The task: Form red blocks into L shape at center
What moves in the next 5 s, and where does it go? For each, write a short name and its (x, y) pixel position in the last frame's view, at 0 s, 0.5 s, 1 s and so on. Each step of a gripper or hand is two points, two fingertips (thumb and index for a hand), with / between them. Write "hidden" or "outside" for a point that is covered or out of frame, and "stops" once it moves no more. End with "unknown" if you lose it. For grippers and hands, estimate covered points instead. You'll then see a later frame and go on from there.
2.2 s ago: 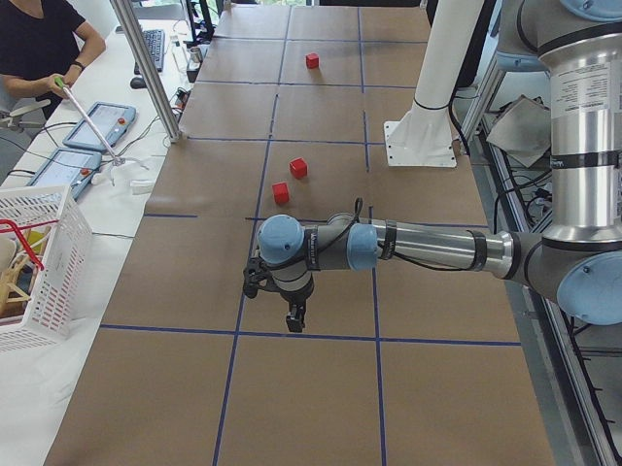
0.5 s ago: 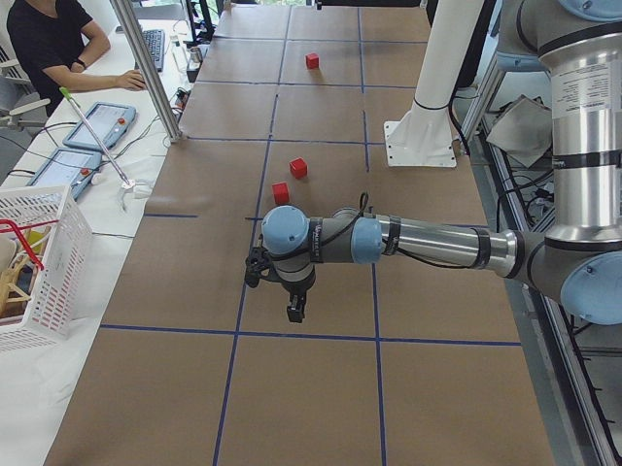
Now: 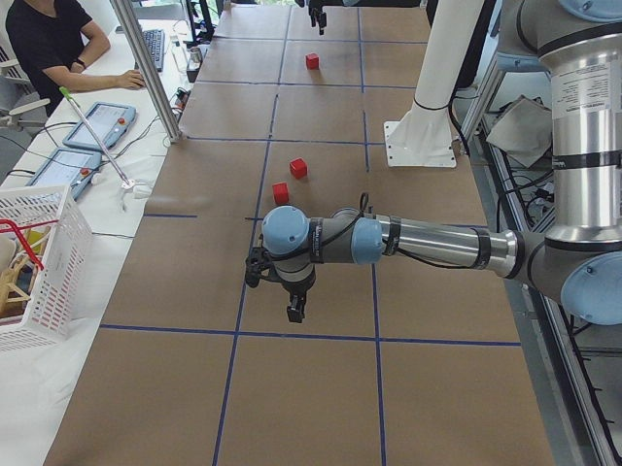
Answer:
red cube: (312, 61) (312, 61) (312, 61) (312, 61) (312, 61) (313, 73) (315, 85) (317, 99) (323, 121) (324, 129) (324, 135)
robot's right gripper: (323, 38)/(316, 31) (320, 51)/(313, 42) (318, 59)/(312, 50) (315, 64)/(309, 56) (316, 67)/(310, 58) (315, 68)/(312, 62) (310, 74)/(308, 68) (317, 102)/(317, 97) (322, 126)/(323, 120) (323, 136)/(325, 130) (322, 141)/(324, 134)

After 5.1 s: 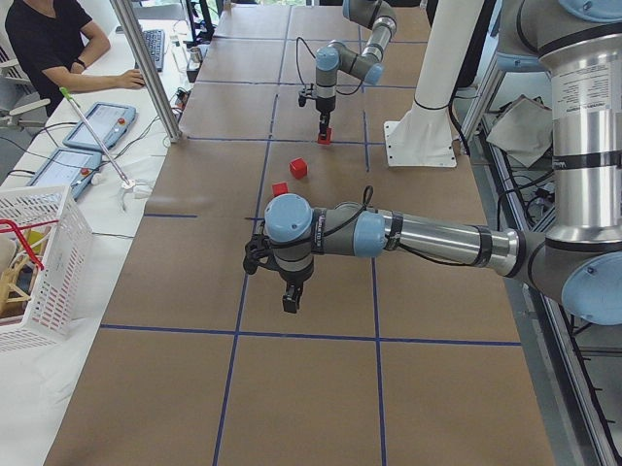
robot's left gripper: (295, 306)/(304, 273) (295, 306)/(304, 273) (295, 306)/(304, 273) (296, 307)/(305, 274) (298, 308)/(306, 275) (297, 282)/(304, 249) (293, 219)/(297, 191) (312, 173)/(305, 152) (319, 168)/(308, 152) (313, 170)/(301, 155) (307, 173)/(296, 158)
robot's right gripper: (322, 141)/(324, 134) (322, 142)/(324, 135) (322, 142)/(324, 135) (323, 143)/(325, 133) (321, 139)/(323, 127) (324, 113)/(326, 105) (329, 100)/(331, 92) (329, 94)/(331, 86) stops

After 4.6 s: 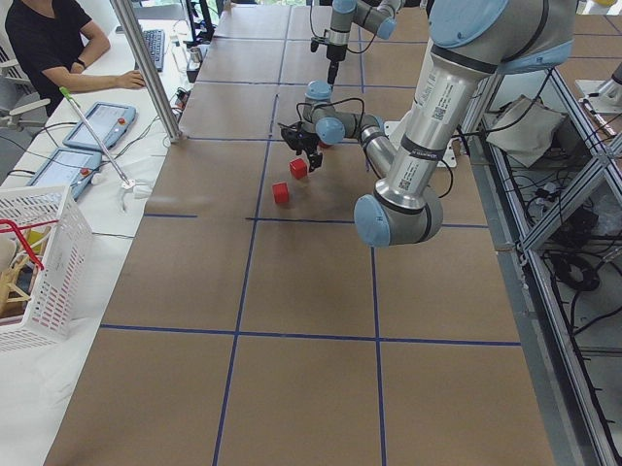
red cube: (298, 168) (296, 164) (294, 161) (294, 156) (301, 149) (308, 142) (313, 136) stops
robot's left gripper: (311, 171)/(300, 156) (306, 173)/(295, 158) (301, 173)/(294, 163) (294, 157)/(289, 147) (300, 144)/(298, 134) (309, 141)/(308, 132) (312, 140)/(312, 131) stops
robot's right gripper: (329, 94)/(331, 86) (329, 95)/(331, 87) (329, 95)/(331, 87) (328, 92)/(331, 84) (325, 84)/(328, 77) stops

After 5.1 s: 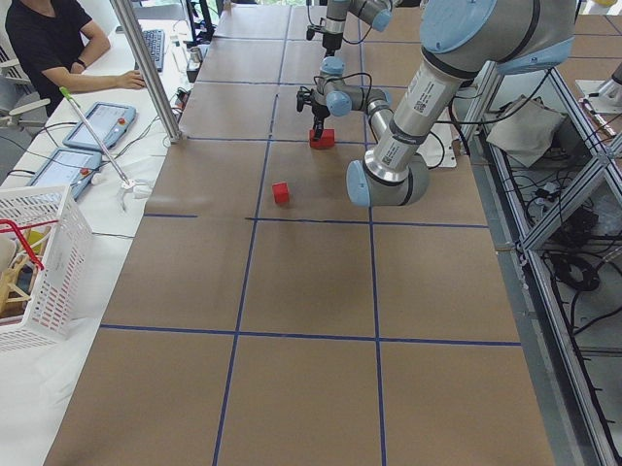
red cube: (281, 193) (281, 193) (281, 193) (281, 193) (281, 193) (281, 193) (281, 193) (281, 193) (281, 194) (283, 191) (293, 173)
robot's left gripper: (315, 141)/(315, 131) (316, 141)/(317, 126) (309, 138)/(309, 122) (291, 150)/(290, 133) (276, 166)/(271, 149) (277, 186)/(270, 169) (279, 196)/(272, 179) (279, 200)/(272, 185) (278, 199)/(273, 186) (277, 198)/(273, 186) (277, 184)/(272, 174)

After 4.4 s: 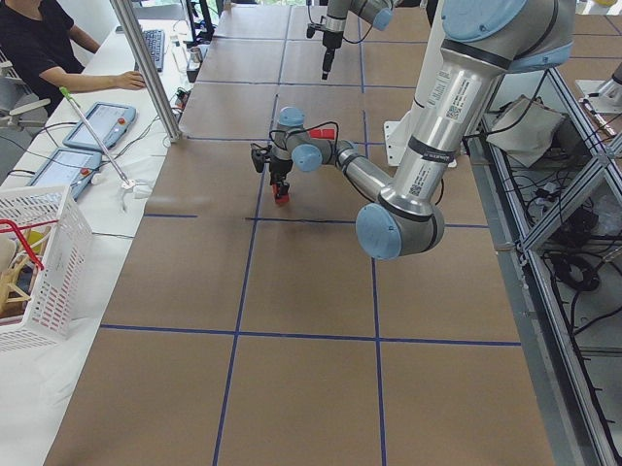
red cube: (281, 194) (291, 176) (301, 158) (309, 146) (313, 146) stops
robot's left gripper: (278, 199)/(273, 185) (277, 188)/(272, 178) (293, 166)/(284, 157) (316, 152)/(303, 147) (320, 152)/(307, 150) (318, 150)/(305, 149) (320, 149)/(307, 148) (321, 149)/(308, 148) (322, 150)/(309, 149) (322, 150)/(308, 149) (325, 147)/(304, 145)

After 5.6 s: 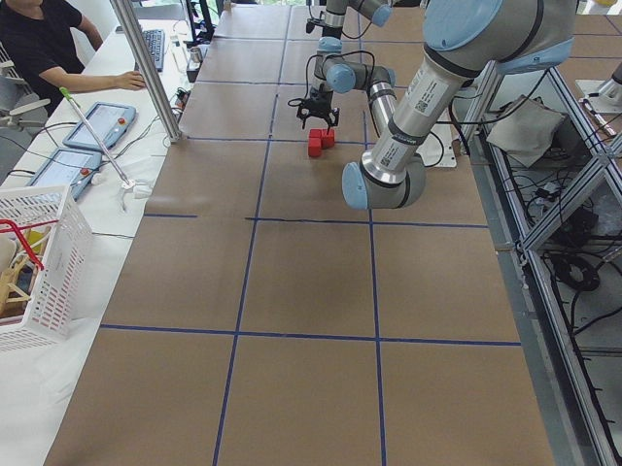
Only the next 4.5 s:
hand on the left: (138, 75)/(147, 80) (138, 75)/(147, 80) (138, 75)/(147, 80) (138, 75)/(147, 80) (138, 75)/(147, 80) (111, 59)/(119, 60) (66, 32)/(72, 27) (40, 17)/(45, 9) (83, 42)/(90, 40) (118, 62)/(126, 65)
robot's left gripper: (327, 135)/(305, 130) (331, 148)/(312, 136) (322, 181)/(312, 164) (307, 225)/(306, 200) (284, 291)/(294, 260) (285, 313)/(297, 281) (284, 322)/(297, 288) (281, 316)/(294, 283) (291, 324)/(302, 290) (291, 320)/(302, 287)
robot's right gripper: (323, 77)/(327, 70) (317, 62)/(321, 54) (321, 37)/(324, 29) (329, 16)/(329, 8) (328, 9)/(327, 2) stops

